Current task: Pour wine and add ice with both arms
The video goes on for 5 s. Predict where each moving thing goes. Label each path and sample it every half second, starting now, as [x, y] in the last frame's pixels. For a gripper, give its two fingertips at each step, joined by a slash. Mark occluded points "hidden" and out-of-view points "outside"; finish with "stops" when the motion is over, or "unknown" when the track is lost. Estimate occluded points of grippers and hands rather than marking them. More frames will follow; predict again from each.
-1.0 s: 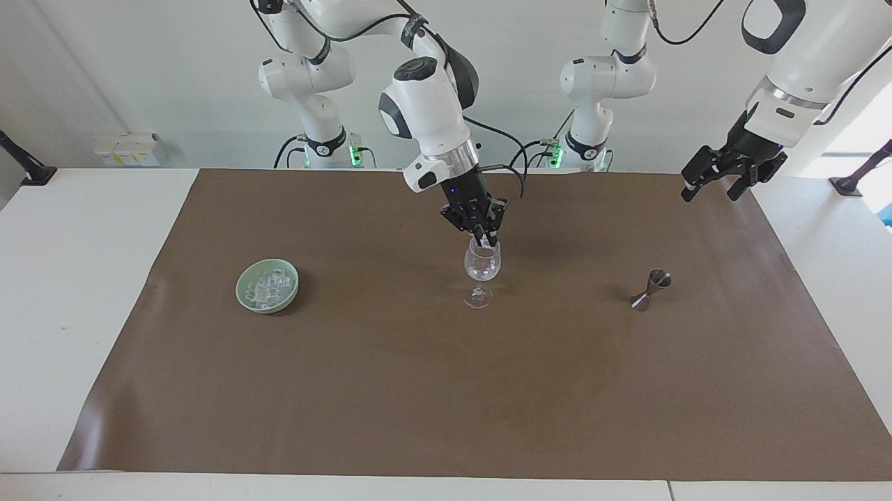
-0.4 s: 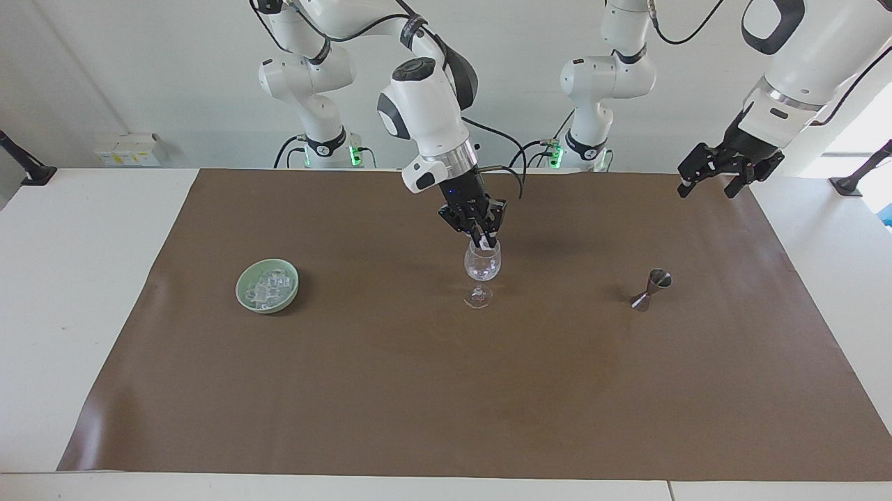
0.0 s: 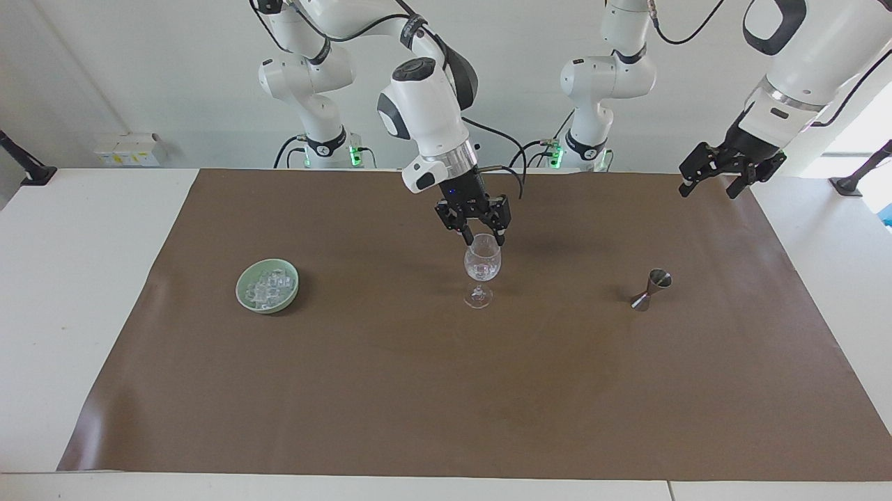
robot's left gripper: [686, 193]/[730, 194] [688, 193]/[732, 194] [688, 193]/[732, 194] [688, 193]/[732, 194] [688, 193]/[732, 194] [688, 193]/[732, 194] [688, 193]/[732, 194] [688, 193]/[732, 194] [694, 187]/[741, 187] [699, 170]/[749, 170] unknown
robot's right gripper: [472, 244]/[498, 244] [439, 243]/[481, 245] [361, 232]/[405, 238] [286, 211]/[331, 221] [226, 188]/[273, 197] [202, 171]/[250, 180] stops

